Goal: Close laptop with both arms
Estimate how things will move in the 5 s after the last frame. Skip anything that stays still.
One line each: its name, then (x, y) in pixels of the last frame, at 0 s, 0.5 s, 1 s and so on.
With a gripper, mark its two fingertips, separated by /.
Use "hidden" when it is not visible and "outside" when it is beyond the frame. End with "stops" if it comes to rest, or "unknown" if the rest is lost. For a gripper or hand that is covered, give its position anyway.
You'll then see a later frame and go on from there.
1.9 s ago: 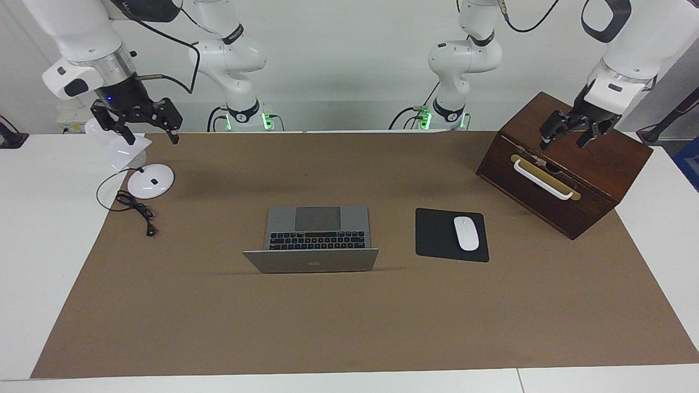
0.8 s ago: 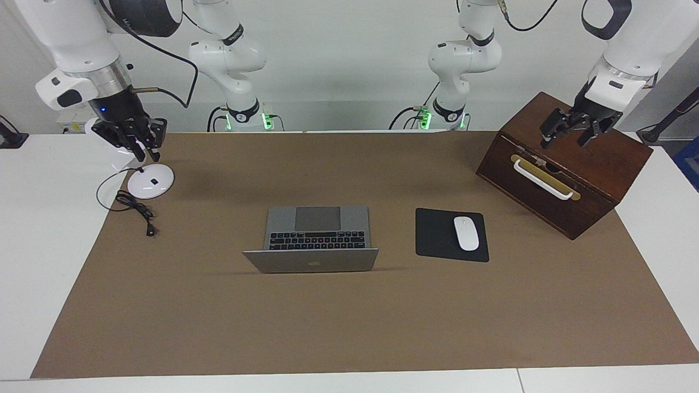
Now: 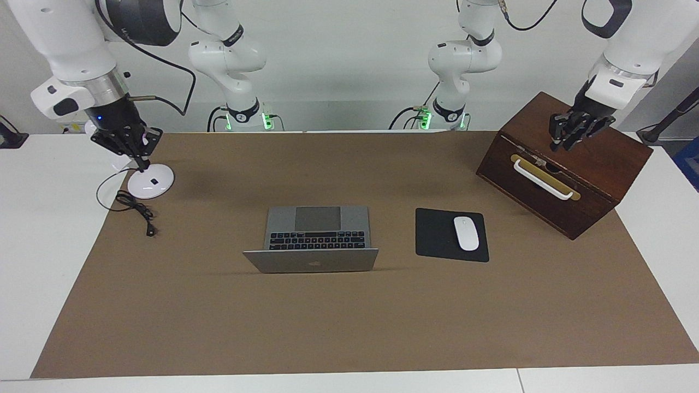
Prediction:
robot's left gripper: (554, 147)/(567, 146) (560, 147)/(560, 147) (538, 150)/(538, 150) (502, 163)/(502, 163) (457, 166)/(457, 166) (415, 164)/(416, 164) (384, 168)/(385, 168) (369, 189)/(369, 189) (368, 195)/(368, 195) (364, 208)/(365, 208) (359, 214)/(360, 214)
robot's right gripper: (145, 167)/(145, 167) (134, 210)/(134, 210) (116, 265)/(116, 265) (124, 310)/(124, 310) (198, 333)/(199, 333) (248, 321)/(248, 321) (271, 302)/(271, 302) (292, 281)/(293, 281) (297, 259)/(298, 259) (297, 250)/(297, 250) (297, 248)/(297, 248)

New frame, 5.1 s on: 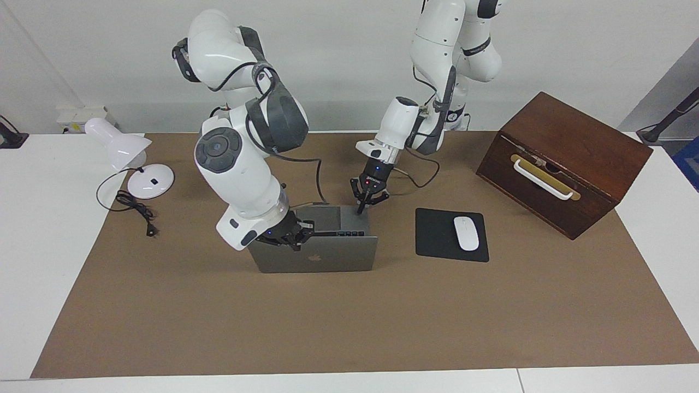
robot's right gripper: (297, 248)/(297, 248) (302, 246)/(302, 245) (306, 243)/(307, 243) (313, 239)/(313, 239) (314, 229)/(314, 229) (313, 218)/(313, 218) (311, 212)/(312, 212) (310, 207)/(310, 207) (310, 205)/(310, 205) stops

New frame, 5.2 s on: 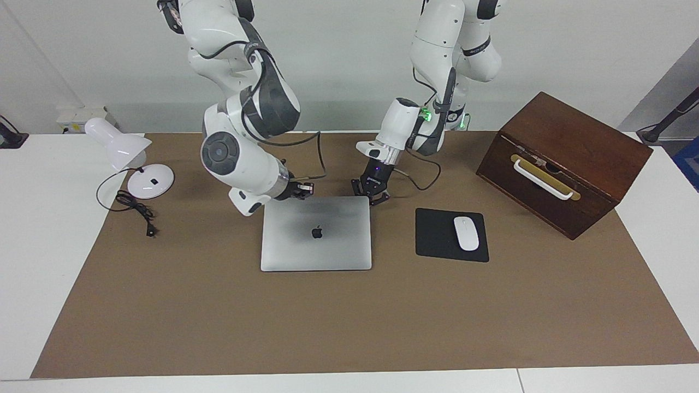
robot's left gripper: (360, 215)/(360, 215) (360, 215)/(361, 215) (374, 213)/(374, 213) (380, 195)/(380, 195) (392, 176)/(392, 177) (422, 163)/(422, 163) (450, 158)/(460, 160) (474, 147)/(507, 151) (508, 143)/(541, 144) (529, 141)/(564, 140) (549, 139)/(584, 137)
robot's right gripper: (301, 197)/(302, 197) (240, 191)/(241, 191) (177, 175)/(177, 175) (133, 141)/(143, 141) (114, 142)/(155, 144) (126, 144)/(164, 146) (136, 145)/(175, 147) (135, 145)/(173, 147) (128, 148)/(167, 150) stops

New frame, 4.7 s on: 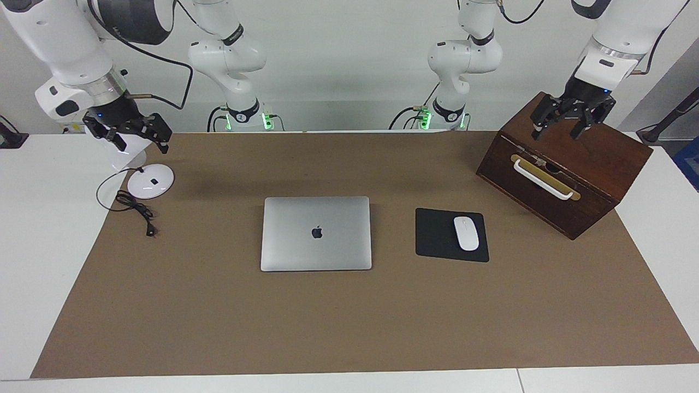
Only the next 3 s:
robot's left gripper: (538, 137)/(574, 135) (546, 146)/(581, 144) (536, 153)/(571, 151) (540, 154)/(575, 153) (539, 154)/(574, 153) (544, 152)/(579, 150) (544, 151)/(580, 150)

